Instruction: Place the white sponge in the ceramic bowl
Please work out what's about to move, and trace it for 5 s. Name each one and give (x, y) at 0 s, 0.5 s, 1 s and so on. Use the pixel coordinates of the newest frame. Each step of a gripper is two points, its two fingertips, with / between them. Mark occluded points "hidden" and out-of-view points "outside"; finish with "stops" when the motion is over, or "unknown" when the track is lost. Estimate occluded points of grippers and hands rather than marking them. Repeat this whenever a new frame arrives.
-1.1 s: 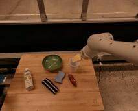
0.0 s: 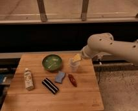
robot's right gripper: (73, 62)/(86, 58) (73, 62)/(86, 58) (73, 62)/(86, 58) (71, 63)/(85, 58) (64, 66)/(77, 61) (59, 68)/(72, 63) (60, 69)/(73, 63) (57, 72)/(70, 65) (54, 76)/(66, 69) (52, 78)/(64, 72) (53, 79)/(64, 73)

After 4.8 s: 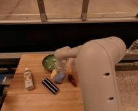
blue-grey sponge: (60, 77) (60, 77) (60, 77) (60, 78) (56, 80) (56, 81) (55, 80) (56, 75) (56, 68) (53, 61) (50, 58)
black and white striped cloth: (50, 86) (50, 86) (50, 86) (50, 86) (50, 87) (49, 89) stops
robot's right gripper: (52, 79)/(63, 73) (54, 78)/(65, 73) (55, 78)/(66, 73) (56, 79)/(64, 75) (58, 78)/(60, 77) (57, 78)/(58, 77) (57, 76)/(58, 76) (58, 71)/(59, 71) (59, 64)/(60, 64) (56, 57)/(56, 57) (52, 55)/(53, 54)

